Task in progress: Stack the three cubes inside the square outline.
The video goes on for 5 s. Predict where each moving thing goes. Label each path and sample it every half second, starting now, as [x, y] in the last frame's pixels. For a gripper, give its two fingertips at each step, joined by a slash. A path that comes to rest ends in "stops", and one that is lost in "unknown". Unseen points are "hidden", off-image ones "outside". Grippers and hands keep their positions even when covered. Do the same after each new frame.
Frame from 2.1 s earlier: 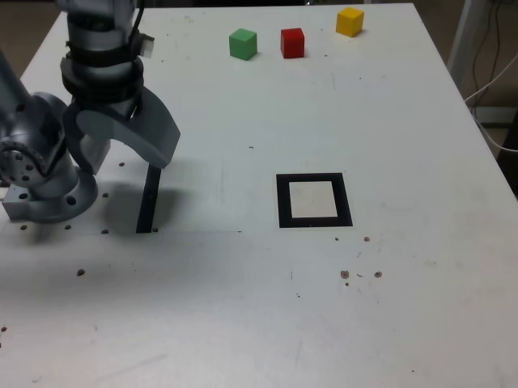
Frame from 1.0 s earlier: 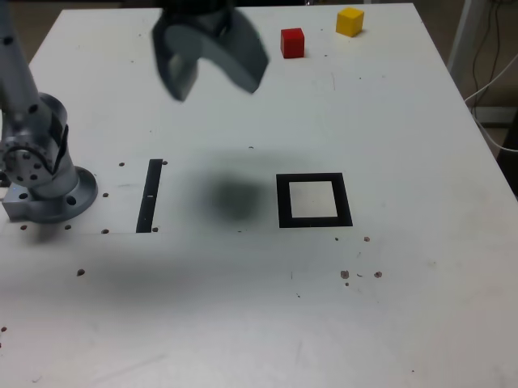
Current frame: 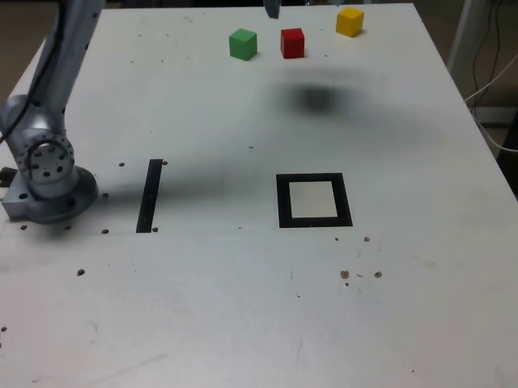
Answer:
red cube: [292, 44] [292, 44] [292, 44] [292, 44] [292, 44] [292, 43] [294, 40] [294, 43] [288, 90] [273, 142] [301, 182]
gripper: [342, 16]/[284, 7] [327, 27]/[277, 18] [323, 38]/[276, 29] [317, 51]/[278, 44] [307, 59]/[283, 55] [300, 53]/[285, 50] [309, 48]/[293, 45] [307, 53]/[288, 49] [295, 112]/[276, 109] [277, 162]/[257, 159] [308, 200]/[287, 196]

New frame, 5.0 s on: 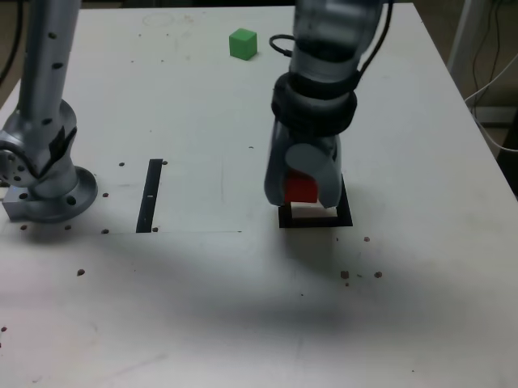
red cube: [301, 182] [312, 178] [314, 187] stops
gripper: [308, 200]/[287, 196] [319, 193]/[299, 189] [333, 208]/[300, 202] [362, 211]/[293, 198] [360, 199]/[288, 186] [350, 134]/[277, 122] [320, 52]/[252, 45] [323, 16]/[260, 11] outside [365, 21]/[312, 15] [386, 12]/[334, 5]

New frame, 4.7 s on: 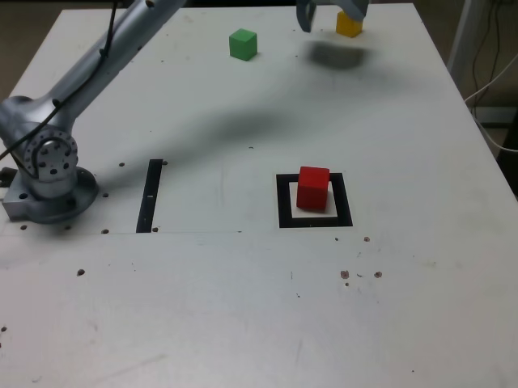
yellow cube: [350, 22] [350, 22] [350, 22] [350, 22] [350, 22] [351, 23] [352, 22] [354, 15] [352, 20] [298, 54] [277, 65]
gripper: [371, 28]/[320, 20] [388, 13]/[338, 5] [383, 13]/[335, 2] [383, 19]/[342, 9] [367, 18]/[345, 13] [369, 20]/[351, 16] [364, 18]/[351, 14] [371, 8]/[356, 4] [369, 16]/[352, 13] [307, 52]/[287, 50] [290, 59]/[267, 58]

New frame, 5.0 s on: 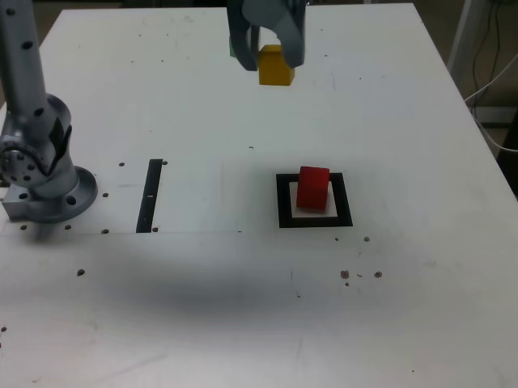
yellow cube: [277, 65] [299, 98] [304, 123] [309, 149] [312, 165] stops
gripper: [290, 59]/[267, 58] [313, 93]/[289, 93] [320, 132]/[297, 131] [328, 149]/[305, 148] [325, 164]/[302, 163] [332, 163]/[308, 162] [343, 165]/[302, 162] [363, 163]/[290, 156] [356, 101]/[276, 96] [315, 36]/[245, 26] outside

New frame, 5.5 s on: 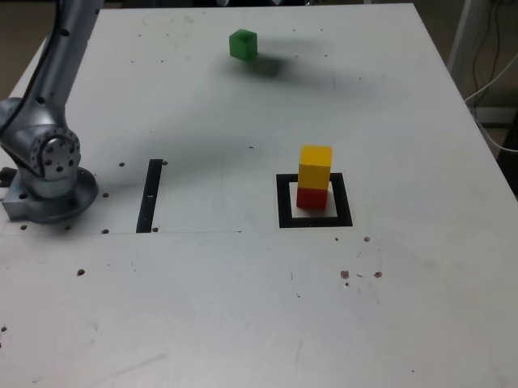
green cube: [243, 44] [243, 44] [243, 44] [243, 44] [243, 44] [243, 45] [248, 34] [256, 14] [266, 8] [279, 43] [296, 96]
gripper: [283, 16]/outside [258, 37]/[215, 6] [267, 44]/[225, 18] [263, 59]/[222, 37] [263, 60]/[227, 40] [264, 58]/[235, 41] [256, 52]/[242, 45] [254, 39]/[250, 38] outside [274, 56]/[274, 56] [281, 100]/[280, 100]

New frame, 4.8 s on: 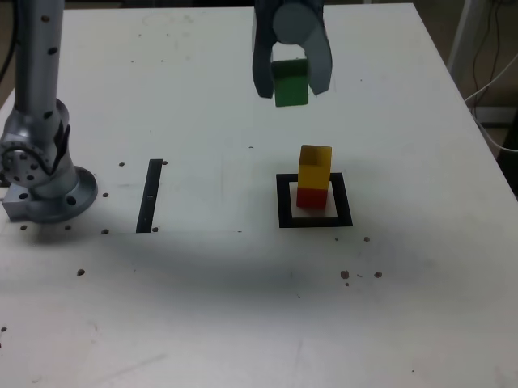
green cube: [291, 82] [301, 113] [302, 124] [308, 127] [313, 130] [313, 135] [313, 141] [315, 145] stops
gripper: [279, 89]/[278, 89] [290, 122]/[290, 122] [289, 128]/[287, 128] [296, 131]/[294, 131] [304, 137]/[298, 136] [319, 143]/[299, 140] [332, 154]/[296, 148] [357, 165]/[296, 153] [366, 140]/[289, 127] [338, 99]/[250, 92] [218, 128]/[136, 112]

